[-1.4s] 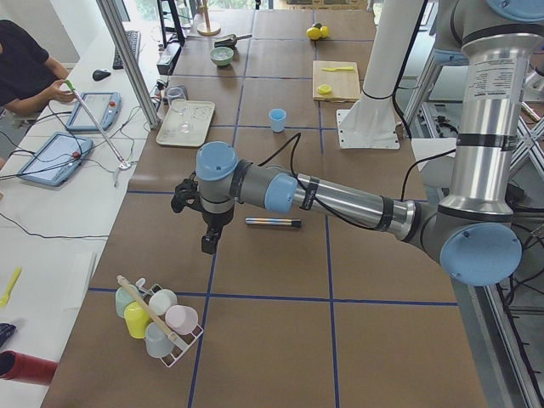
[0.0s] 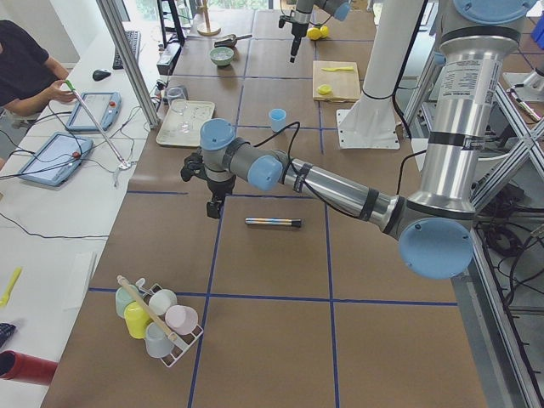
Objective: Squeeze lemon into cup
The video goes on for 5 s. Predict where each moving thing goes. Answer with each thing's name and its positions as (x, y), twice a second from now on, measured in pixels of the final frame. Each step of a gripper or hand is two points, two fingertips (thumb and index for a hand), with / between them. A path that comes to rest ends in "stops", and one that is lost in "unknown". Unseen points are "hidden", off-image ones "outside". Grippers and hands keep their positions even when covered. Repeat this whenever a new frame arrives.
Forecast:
robot's right gripper: (293, 62)/(295, 55) (316, 80)/(316, 71) (324, 87)/(324, 78) (325, 91)/(324, 82) stops

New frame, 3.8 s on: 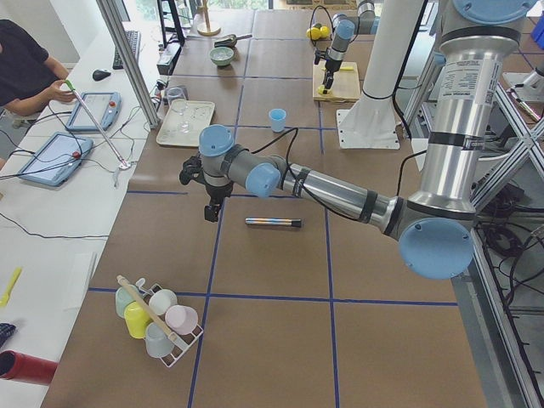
yellow lemon slice: (324, 88) (323, 87) (322, 86) (321, 85) (315, 84) (308, 84) (301, 85) (287, 98) (279, 106) stops
yellow lemon slice: (324, 89) (323, 89) (322, 88) (321, 88) (316, 94) (311, 101) (307, 107) stops
robot's right gripper: (325, 92)/(324, 84) (324, 92)/(324, 85) (324, 91)/(324, 85) (321, 88)/(321, 82) (318, 84)/(319, 79) (311, 82)/(312, 76) (297, 90)/(299, 84) (282, 103)/(284, 97) (276, 113)/(279, 107) stops

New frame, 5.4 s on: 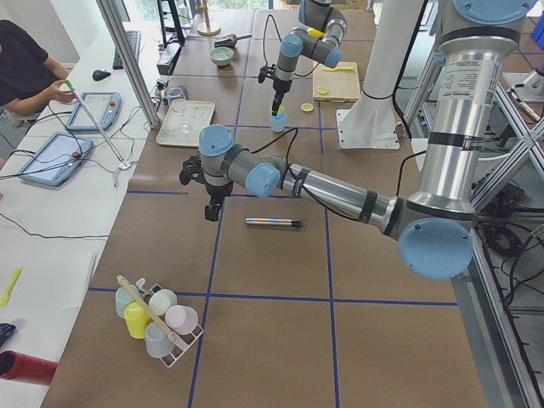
steel muddler with black tip: (273, 222) (273, 222) (273, 222) (273, 222) (273, 222) (273, 222) (273, 222) (273, 222) (273, 223) (272, 222) (259, 211)
robot's left gripper: (215, 219)/(227, 197) (215, 220)/(227, 197) (218, 218)/(228, 196) (235, 216)/(241, 194) (251, 218)/(254, 198) (262, 223)/(264, 203) (263, 228)/(266, 209) (264, 232)/(266, 213) (264, 233)/(266, 215) (266, 228)/(266, 222) (263, 221)/(264, 216)
robot's right gripper: (274, 115)/(277, 107) (276, 116)/(280, 106) (273, 110)/(277, 99) (260, 82)/(263, 71) (250, 56)/(250, 45) (247, 33)/(246, 24) (250, 22)/(248, 14) stops

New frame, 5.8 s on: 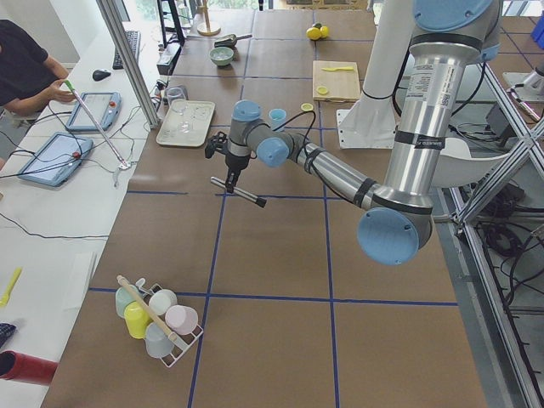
steel muddler with black tip: (238, 191) (222, 163) (208, 134) (211, 102) (227, 92) (243, 83) (257, 80) (264, 82) (267, 86) (270, 90) (272, 92)
reacher stick with green handle: (98, 127) (97, 124) (96, 122) (95, 120) (95, 117) (95, 114) (92, 113) stops
hand on the left: (65, 81)/(72, 92) (63, 80)/(70, 91) (60, 79)/(67, 91) (58, 78)/(66, 89) (55, 77)/(64, 88) (51, 75)/(62, 87) (48, 74)/(58, 86) stops
robot's left gripper: (230, 193)/(232, 188) (208, 163)/(211, 159) (199, 131)/(202, 127) (202, 102)/(206, 98) (217, 85)/(220, 80) (237, 78)/(239, 73) (256, 77)/(258, 72) (260, 80)/(262, 76) (263, 86)/(265, 83) (266, 88)/(268, 84) (270, 90)/(271, 86)

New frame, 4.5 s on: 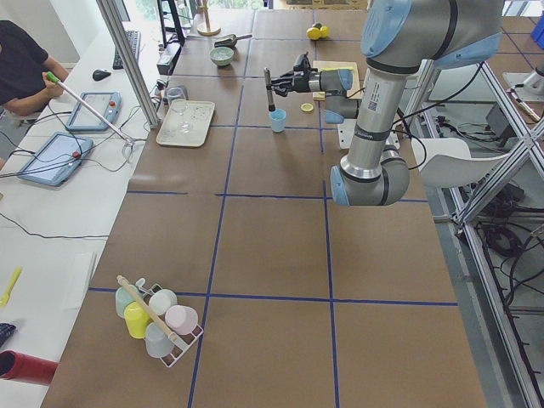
steel muddler with black tip: (269, 90) (272, 92) (274, 94) (276, 97) (277, 100) (277, 101) (277, 90) (278, 79) (277, 72) (271, 81) (264, 89)
robot's left gripper: (266, 88)/(268, 84) (270, 89)/(271, 86) (271, 92)/(273, 88) (274, 93)/(276, 90) (274, 98)/(276, 94) (274, 100)/(276, 97) (275, 96)/(277, 92) (276, 81)/(278, 77) (273, 65)/(276, 62) (258, 66)/(262, 64) (257, 81)/(262, 80)

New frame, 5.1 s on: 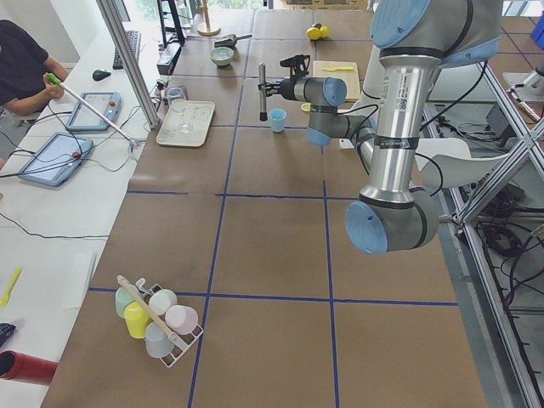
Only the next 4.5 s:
steel muddler with black tip: (263, 92) (260, 119) (258, 146) (258, 161) (258, 177) (259, 190) (263, 198) (266, 204) (267, 207) (268, 209)
robot's left gripper: (259, 88)/(264, 86) (256, 118)/(262, 116) (251, 143)/(257, 139) (250, 164)/(256, 160) (250, 179)/(255, 174) (251, 194)/(254, 189) (253, 202)/(254, 196) (260, 210)/(261, 204) (264, 212)/(265, 207) (262, 213)/(263, 208)

